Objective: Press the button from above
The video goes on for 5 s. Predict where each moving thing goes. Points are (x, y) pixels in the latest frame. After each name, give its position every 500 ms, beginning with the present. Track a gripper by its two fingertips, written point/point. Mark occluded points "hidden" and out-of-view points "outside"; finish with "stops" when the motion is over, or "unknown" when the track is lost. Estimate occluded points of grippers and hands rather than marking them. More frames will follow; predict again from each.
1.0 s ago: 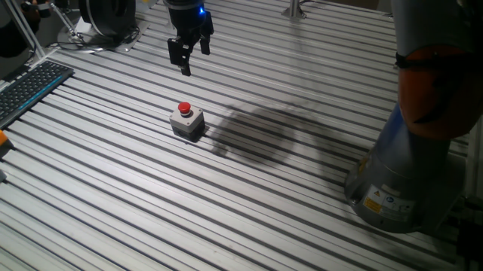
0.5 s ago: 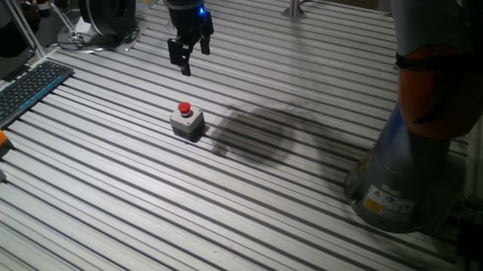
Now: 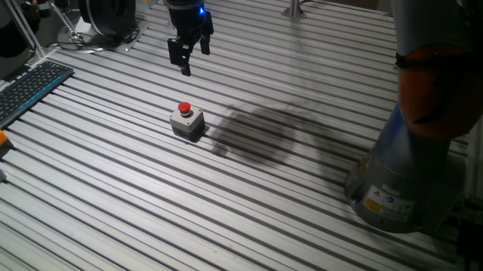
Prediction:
black robot gripper: (186, 75)/(206, 53) (189, 72)/(205, 59) (193, 71)/(202, 65) (191, 68)/(194, 66) (186, 75)/(189, 74) (184, 87)/(187, 86) (182, 92)/(185, 90) stops

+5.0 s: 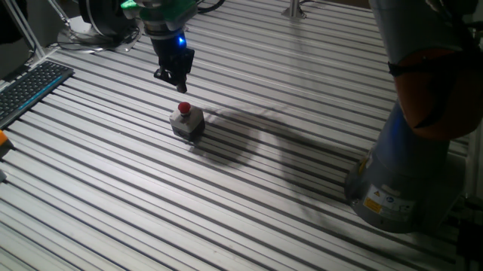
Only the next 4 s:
black robot gripper: (181, 92)/(184, 90) (181, 92)/(184, 91) (179, 95)/(182, 93) (176, 101)/(179, 99) (180, 107)/(183, 105) (180, 109)/(183, 107) (181, 104)/(184, 103) (183, 98)/(186, 96) (183, 94)/(186, 93)

